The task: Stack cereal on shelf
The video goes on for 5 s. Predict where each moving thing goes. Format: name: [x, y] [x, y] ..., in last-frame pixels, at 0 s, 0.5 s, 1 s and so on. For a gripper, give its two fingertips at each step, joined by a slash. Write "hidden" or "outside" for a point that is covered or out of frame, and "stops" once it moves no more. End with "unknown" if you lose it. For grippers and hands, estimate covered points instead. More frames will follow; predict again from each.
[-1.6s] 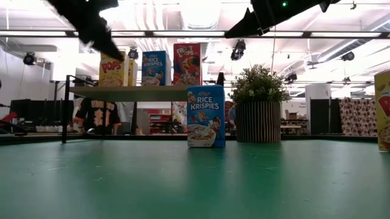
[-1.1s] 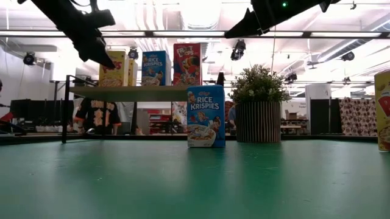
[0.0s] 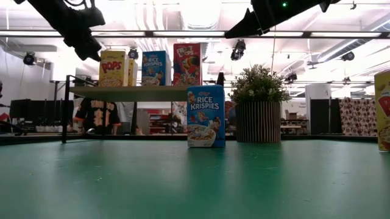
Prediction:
robot's left gripper: [99, 59]/[99, 59] [103, 56]/[103, 56] [105, 61]/[105, 61] [117, 71]/[117, 71] [117, 70]/[117, 70] [121, 66]/[121, 66] [136, 7]/[136, 7] outside outside stops
robot's right gripper: [225, 36]/[225, 36] [226, 38]/[226, 38] [226, 38]/[226, 38] [226, 38]/[226, 38] [226, 38]/[226, 38] [227, 41]/[227, 41] [224, 37]/[224, 37] [215, 32]/[215, 32] [198, 38]/[198, 38] [217, 58]/[217, 58] [209, 60]/[211, 66]

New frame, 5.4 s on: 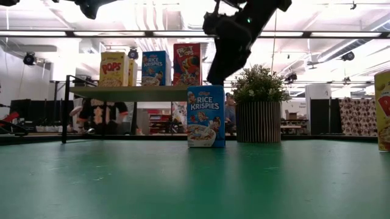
blue Rice Krispies box: [206, 116] [206, 116] [206, 116] [190, 92] [170, 35] [158, 22] [151, 37] [150, 47] [150, 57] [150, 63] [151, 64]
robot's right gripper: [211, 81]/[214, 85] [207, 95]/[210, 97] [207, 96]/[209, 97] [193, 69]/[195, 74] [169, 4]/[171, 10] [161, 9]/[164, 13] [153, 23]/[157, 26] [147, 45]/[150, 46] [149, 47]/[152, 48] stops

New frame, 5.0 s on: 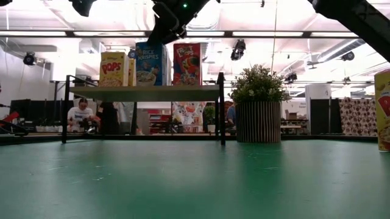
robot's left gripper: outside outside [126, 5]/[126, 5] [126, 4]/[126, 4] [126, 5]/[126, 5] [121, 40]/[121, 40] [128, 58]/[128, 58] [132, 59]/[132, 59] [133, 62]/[133, 62] stops
robot's right gripper: [148, 45]/[153, 47] [151, 25]/[157, 29] [163, 32]/[164, 32] [162, 45]/[162, 45] [161, 46]/[161, 46] [159, 34]/[159, 34] [158, 31]/[158, 31] [164, 32]/[164, 32] [162, 27]/[162, 27] stops

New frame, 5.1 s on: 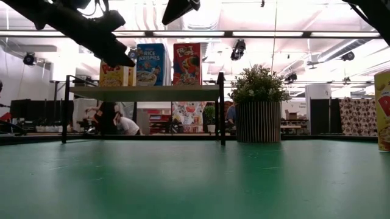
yellow Corn Pops box: [388, 111] [388, 111] [388, 111] [388, 111] [388, 111] [387, 109] [384, 101] [278, 72] [172, 61] [153, 68] [155, 72]
robot's left gripper: [133, 63]/[133, 63] [129, 39]/[129, 39] [123, 16]/[123, 16] [123, 15]/[123, 15] [123, 16]/[123, 16] [123, 16]/[123, 16] [123, 16]/[123, 16] [127, 12]/[127, 12] outside [140, 39]/[136, 23] [145, 61]/[144, 49]
robot's right gripper: [164, 24]/[164, 25] [200, 28]/[200, 29] [285, 43]/[285, 43] [373, 51]/[373, 51] outside outside outside [246, 25]/[250, 35] [188, 42]/[188, 47] [168, 51]/[167, 54] [171, 55]/[170, 58]

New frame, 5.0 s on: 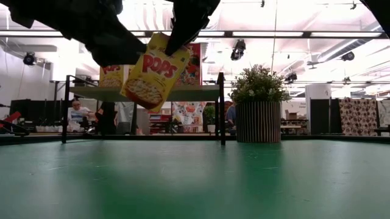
yellow Corn Pops box: [155, 72] [154, 72] [148, 63] [128, 45] [104, 39] [99, 49] [100, 56] [100, 60] stops
robot's left gripper: [145, 61]/[144, 49] [152, 70]/[153, 61] [152, 66]/[152, 62] [124, 45]/[123, 41] [100, 32]/[99, 28] [95, 47]/[99, 45] [96, 56]/[100, 54] [94, 59]/[100, 58] [94, 61]/[102, 59] [93, 53]/[103, 50] [95, 33]/[105, 28]
robot's right gripper: [171, 55]/[170, 58] [170, 54]/[169, 57] [171, 47]/[169, 52] outside outside/[205, 6] outside/[206, 4] outside/[205, 6] outside/[205, 7] outside/[205, 7] stops

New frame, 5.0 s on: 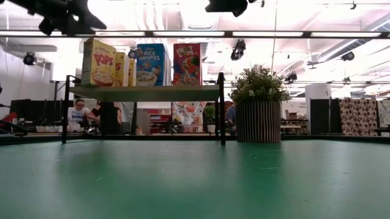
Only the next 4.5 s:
robot's left gripper: [95, 33]/[105, 28] [107, 19]/[116, 12] [84, 18]/[97, 11] [92, 37]/[105, 34] [98, 41]/[110, 39] [96, 46]/[108, 46] [94, 52]/[105, 53] [94, 52]/[102, 53] [96, 52]/[96, 52] [99, 52]/[93, 52]
robot's right gripper: [209, 0]/[206, 9] [215, 20]/[211, 27] [218, 22]/[213, 28] [218, 22]/[213, 28] stops

